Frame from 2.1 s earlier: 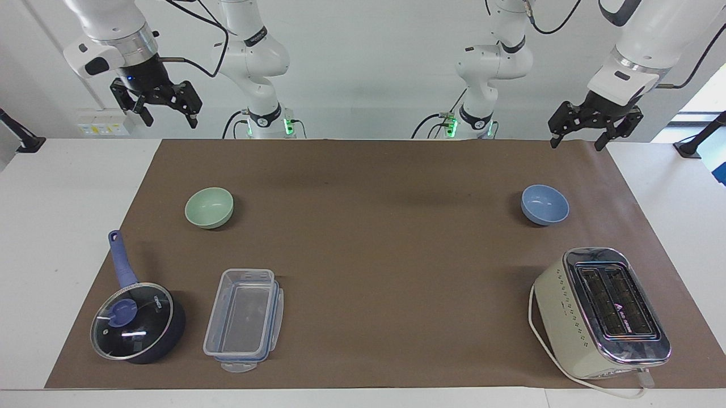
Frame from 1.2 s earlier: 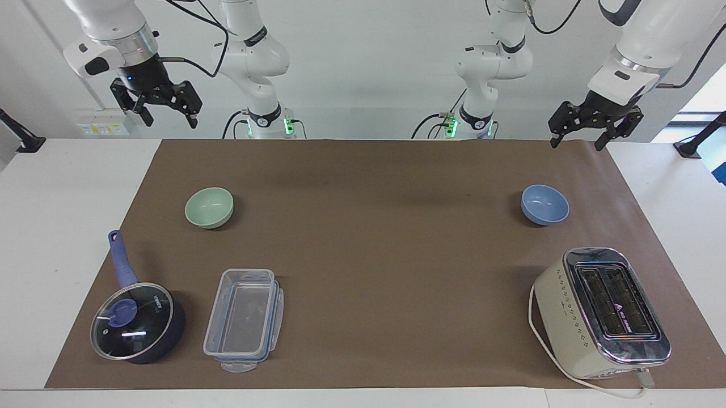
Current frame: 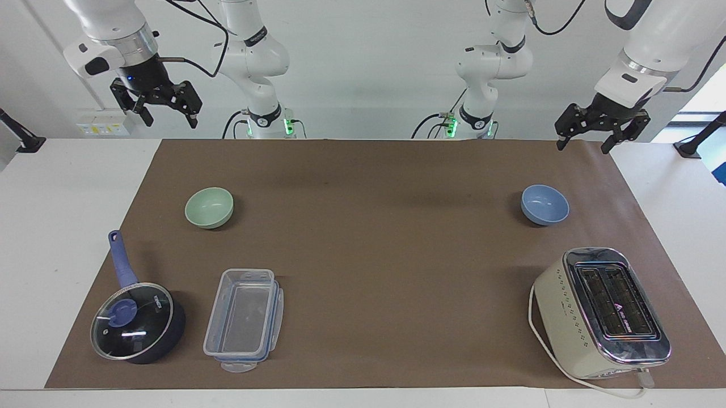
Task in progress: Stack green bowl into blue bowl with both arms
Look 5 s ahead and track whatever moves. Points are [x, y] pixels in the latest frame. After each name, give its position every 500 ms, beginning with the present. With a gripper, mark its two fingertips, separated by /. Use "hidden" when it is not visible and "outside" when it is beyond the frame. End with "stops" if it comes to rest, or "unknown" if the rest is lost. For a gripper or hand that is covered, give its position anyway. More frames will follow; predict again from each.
blue bowl: [544, 205] [544, 205] [544, 205] [544, 205] [544, 205] [544, 205] [544, 205] [545, 205] [545, 204] [537, 201] [497, 197]
robot's left gripper: [563, 148]/[604, 151] [580, 165]/[619, 169] [585, 183]/[620, 188] [572, 191]/[604, 196] [561, 195]/[589, 200] [559, 200]/[586, 205] [557, 203]/[583, 207] [562, 207]/[570, 209] [565, 209]/[566, 209] [559, 205]/[560, 205] [520, 203]/[521, 204]

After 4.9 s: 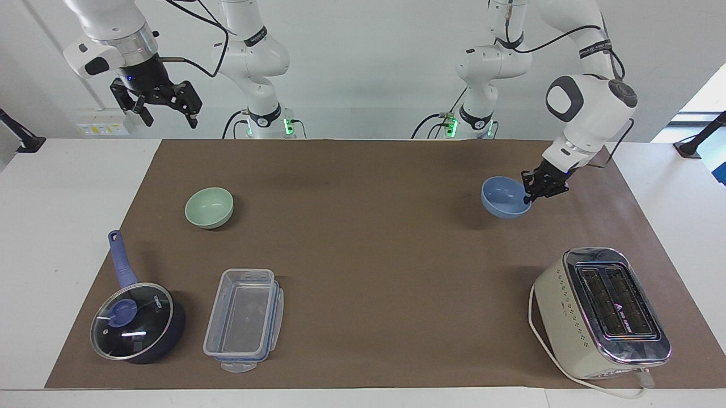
blue bowl: [506, 197] [450, 196] [404, 199] [399, 204] stops
robot's left gripper: [528, 203]/[529, 203] [471, 200]/[473, 200] [424, 201]/[425, 201] [417, 207]/[418, 207] [417, 208]/[421, 208] [418, 206]/[446, 208] [473, 194]/[508, 198] [527, 166]/[567, 170] [557, 146]/[601, 150] [554, 147]/[598, 151] [550, 142]/[592, 146]
robot's right gripper: [152, 123]/[193, 125] [152, 123]/[193, 125] [152, 123]/[193, 125] [149, 123]/[190, 125] [143, 127]/[185, 129] [150, 167]/[189, 166] [156, 204]/[190, 200] [167, 211]/[199, 206] [171, 213]/[201, 209] [183, 213]/[196, 212] [189, 212]/[191, 212]

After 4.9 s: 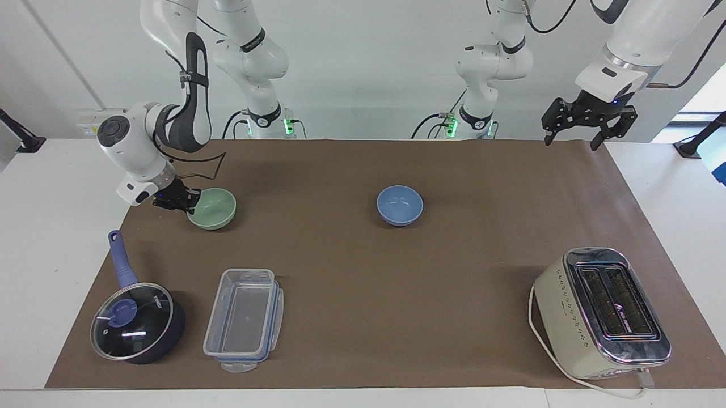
green bowl: [211, 209] [208, 205] [239, 202] [297, 200] [352, 191] [385, 183] [401, 188] [401, 193] [402, 197] stops
robot's right gripper: [190, 212]/[191, 212] [186, 208]/[187, 207] [212, 206]/[214, 205] [267, 203]/[269, 203] [328, 193]/[329, 193] [367, 186]/[369, 186] [379, 194]/[380, 193] [380, 197]/[381, 197] stops

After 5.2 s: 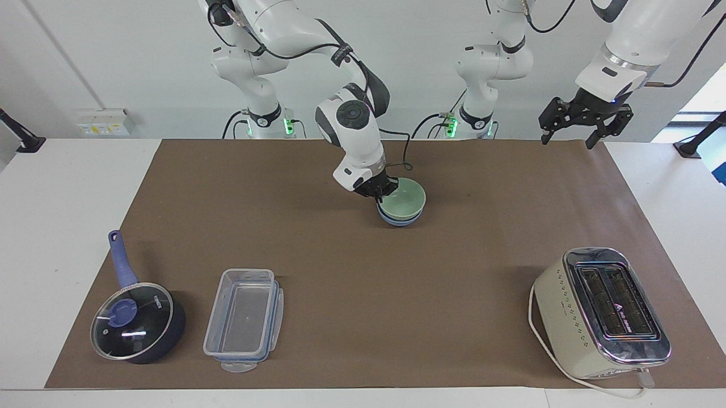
robot's right gripper: [378, 201]/[380, 201] [378, 201]/[379, 201] [375, 201]/[381, 200] [364, 201]/[388, 200] [310, 206]/[343, 209] [288, 198]/[322, 203] [265, 191]/[301, 197] [219, 171]/[257, 178] [169, 143]/[208, 150] [143, 133]/[183, 137] [153, 129]/[194, 132]

